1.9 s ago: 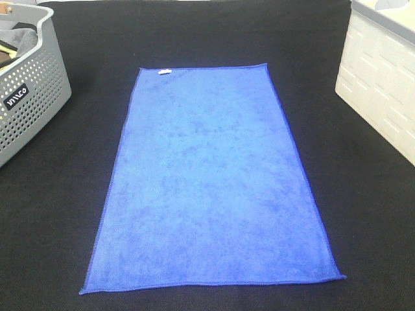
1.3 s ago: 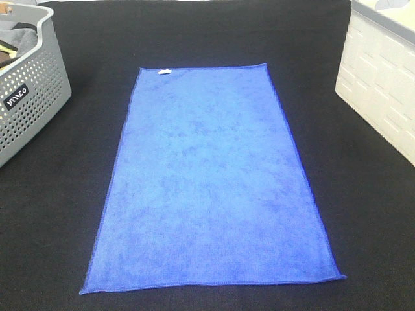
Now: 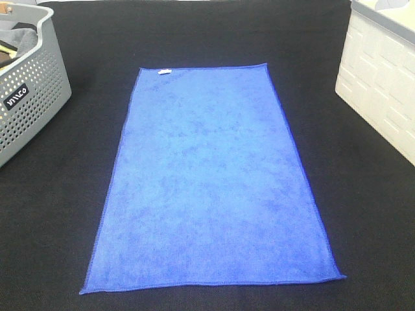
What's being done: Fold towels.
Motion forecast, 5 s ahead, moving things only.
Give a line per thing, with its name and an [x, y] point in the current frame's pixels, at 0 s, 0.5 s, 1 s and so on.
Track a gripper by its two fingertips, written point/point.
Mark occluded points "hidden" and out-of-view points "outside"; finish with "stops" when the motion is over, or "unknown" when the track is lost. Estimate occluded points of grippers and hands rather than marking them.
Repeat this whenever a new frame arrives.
left gripper: outside outside outside outside outside [13, 194]/[0, 213] [39, 203]/[6, 225] [73, 219]/[38, 239] [103, 243]/[67, 260] [130, 237]/[98, 254] [119, 248]/[113, 251]
right gripper: outside outside outside outside outside [375, 207]/[414, 231] [357, 206]/[407, 230] [320, 200]/[372, 222] [307, 224]/[353, 246] [293, 228]/[329, 249] [304, 245]/[312, 248]

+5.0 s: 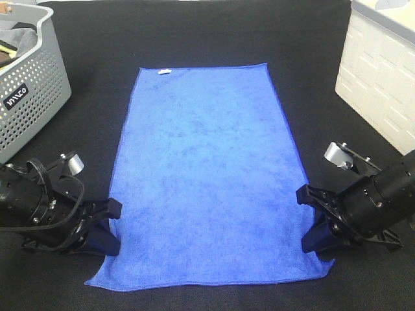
blue towel: [209, 183] [209, 183] [208, 205] [208, 207] [208, 160] [205, 140] [205, 125] [205, 117] [205, 120] stops
left gripper: [119, 248]/[113, 251] [109, 248]/[104, 250] [88, 290]/[82, 293] [81, 292]/[76, 295] [115, 183]/[110, 185] [122, 113]/[119, 116] [137, 75]/[134, 77] [137, 72]/[133, 74] [145, 79]/[134, 83] [143, 91]/[120, 100] [137, 113]/[109, 125]
right gripper: [304, 245]/[312, 248] [314, 245]/[320, 248] [333, 296]/[340, 299] [335, 286]/[342, 290] [303, 170]/[308, 173] [284, 116]/[288, 118] [274, 80]/[278, 82] [272, 81]/[277, 83] [261, 84]/[282, 89] [260, 93]/[291, 99] [265, 103]/[298, 111]

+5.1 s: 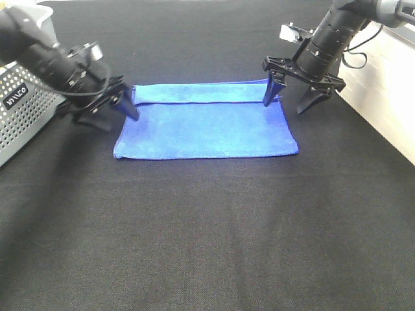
blue towel: [206, 121] [206, 121] [206, 121] [206, 121] [203, 127] [201, 129] [199, 128] [197, 127] [198, 132] stops
left gripper: [137, 117]/[109, 130] [133, 133]/[104, 144] [142, 136]/[112, 146] [145, 140]/[133, 144] [135, 149]/[128, 149] [129, 140]/[123, 140] [125, 124]/[120, 125] [122, 109]/[118, 110] [134, 122]/[121, 123] [136, 114]/[103, 127] [142, 124]/[107, 137]
right gripper: [266, 104]/[299, 112] [279, 124]/[310, 132] [277, 136]/[304, 143] [271, 140]/[282, 140] [279, 148]/[285, 147] [279, 142]/[285, 140] [277, 129]/[282, 128] [274, 116]/[279, 116] [268, 124]/[280, 124] [261, 112]/[301, 124] [261, 113]/[303, 124]

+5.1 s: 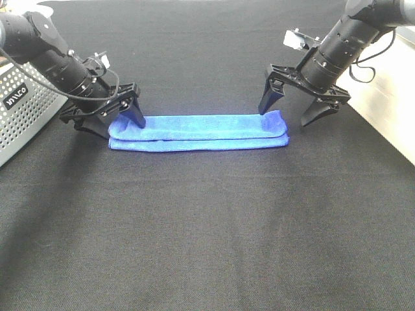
blue towel: [198, 132] [199, 132] [174, 122] [171, 120] [192, 125] [214, 130] [219, 131] stops
left gripper: [143, 125]/[108, 138] [141, 130]/[123, 134] [115, 99]/[108, 98] [131, 73]/[116, 77] [178, 64]/[153, 75] [225, 54]/[189, 73] [216, 47]/[179, 68] [192, 41]/[157, 63] [168, 35]/[135, 58] [167, 34]/[134, 55] outside
right gripper: [261, 113]/[303, 124] [262, 112]/[304, 123] [262, 112]/[304, 124] [263, 100]/[305, 113] [264, 79]/[307, 94] [266, 59]/[308, 75] [255, 72]/[296, 89] [243, 93]/[281, 111] [230, 115]/[266, 133] [247, 92]/[288, 108] [283, 60]/[332, 71]

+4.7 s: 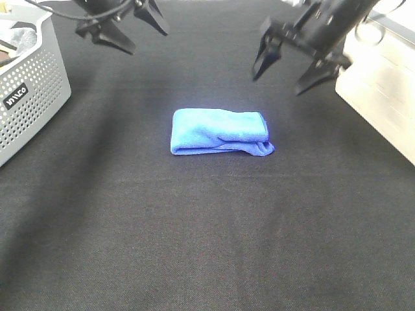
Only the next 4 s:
right gripper: [254, 79]/[297, 93] [297, 51]/[350, 59] outside outside outside outside outside outside outside

